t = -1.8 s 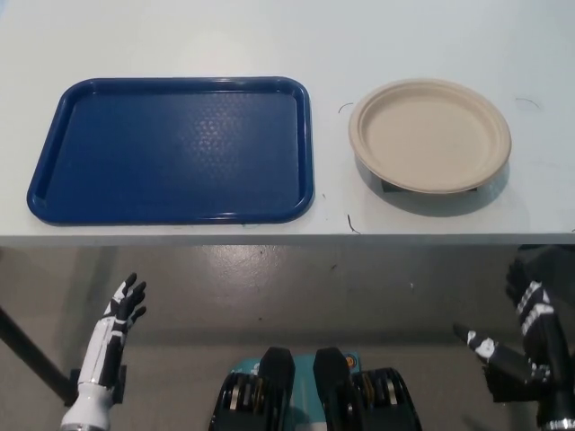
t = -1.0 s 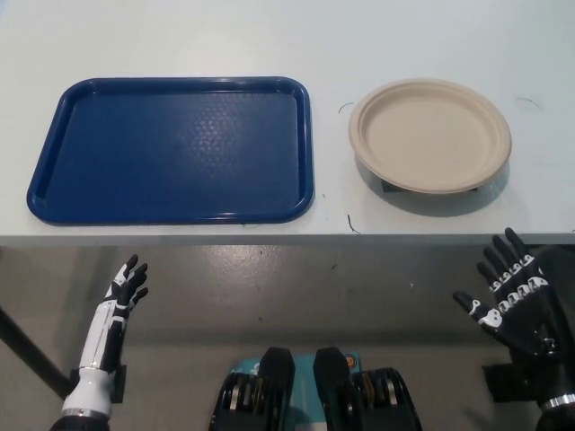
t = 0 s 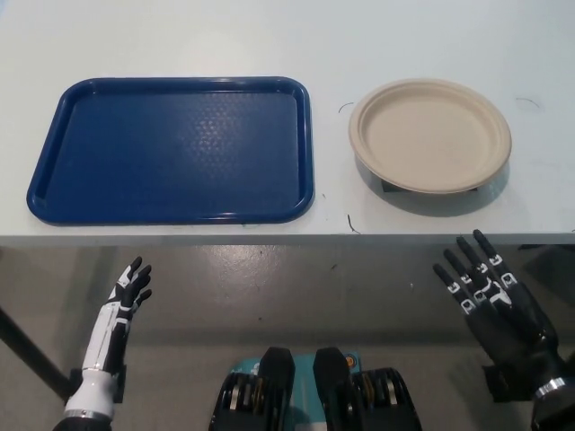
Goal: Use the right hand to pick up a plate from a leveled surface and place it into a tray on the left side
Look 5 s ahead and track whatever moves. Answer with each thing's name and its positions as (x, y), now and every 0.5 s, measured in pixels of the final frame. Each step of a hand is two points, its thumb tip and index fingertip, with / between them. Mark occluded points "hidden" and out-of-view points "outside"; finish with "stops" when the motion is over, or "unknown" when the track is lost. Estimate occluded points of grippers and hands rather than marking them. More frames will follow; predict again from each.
beige paper plate: (430, 136) (430, 136) (430, 136) (430, 136) (430, 136) (430, 136) (430, 136) (430, 136) (430, 136) (436, 122) (443, 119)
right hand: (496, 303)/(476, 231) (482, 241)/(466, 196) (478, 238)/(459, 211) (474, 244)/(452, 220) (473, 235)/(452, 211) (469, 224)/(450, 203) (463, 215)/(446, 198) (462, 204)/(448, 189) (452, 188)/(446, 179) (440, 165)/(450, 165) (447, 154)/(460, 159)

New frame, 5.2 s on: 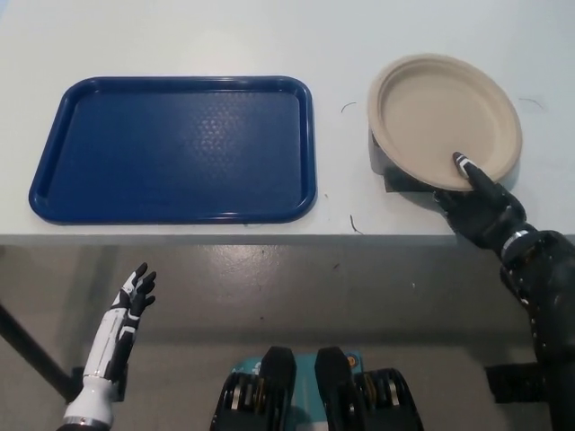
beige paper plate: (445, 123) (457, 117) (377, 70) (286, 82) (223, 106) (203, 129) (193, 126) (178, 102) (176, 117) (178, 134) (179, 136)
left hand: (153, 284)/(146, 263) (152, 287)/(145, 268) (156, 288)/(149, 268) (158, 287)/(152, 268) (164, 283)/(158, 263) (170, 279)/(164, 259) (173, 276)/(168, 256) (174, 274)/(170, 254) (175, 275)/(172, 254) (176, 279)/(172, 258) (176, 281)/(173, 260)
right hand: (455, 154)/(464, 159) (473, 154)/(478, 157) (401, 111)/(416, 115) (299, 110)/(321, 101) (232, 122)/(257, 111) (209, 150)/(235, 133) (205, 152)/(229, 122) (196, 127)/(216, 73) (218, 135)/(225, 54) (282, 223)/(282, 133) (340, 351)/(337, 257)

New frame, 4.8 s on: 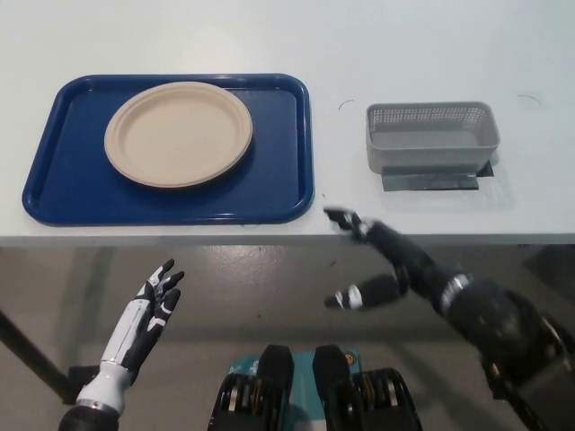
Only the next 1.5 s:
left hand: (176, 281)/(172, 260) (176, 281)/(173, 260) (175, 317)/(172, 295) (187, 362)/(181, 340)
right hand: (325, 303)/(324, 210) (361, 425)/(356, 327) (429, 413)/(464, 324) (431, 429)/(471, 353)

